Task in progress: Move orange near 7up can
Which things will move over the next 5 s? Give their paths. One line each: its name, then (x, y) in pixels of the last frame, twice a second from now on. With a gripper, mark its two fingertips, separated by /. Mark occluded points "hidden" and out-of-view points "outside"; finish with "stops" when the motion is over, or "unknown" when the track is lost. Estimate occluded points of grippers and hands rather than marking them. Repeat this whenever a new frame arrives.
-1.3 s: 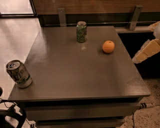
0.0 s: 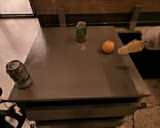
orange: (108, 47) (108, 47) (108, 47) (108, 47) (108, 47) (108, 47) (108, 47) (108, 47) (107, 46) (108, 42) (102, 43)
robot gripper: (119, 52)/(141, 31) (114, 51)/(133, 30) (108, 51)/(126, 32) (104, 52)/(121, 35) (102, 53)/(118, 36) (99, 51)/(114, 37) (98, 48)/(109, 38) (98, 47)/(106, 39) (97, 47)/(104, 40) (98, 42)/(104, 35) (92, 43)/(98, 36)

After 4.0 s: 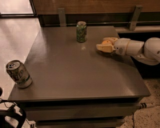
orange: (107, 46) (108, 42) (102, 43) (93, 46) (85, 50) (77, 54) (72, 57) (67, 62) (59, 67) (55, 70) (51, 73)
robot gripper: (97, 47)/(104, 40) (98, 42)/(104, 35) (92, 43)/(98, 36) (82, 46)/(89, 38) (73, 50)/(81, 42) (65, 55)/(72, 45) (60, 59)/(67, 49) (55, 63)/(62, 53) (47, 70)/(54, 59) (43, 73)/(50, 62) (39, 76)/(46, 66)

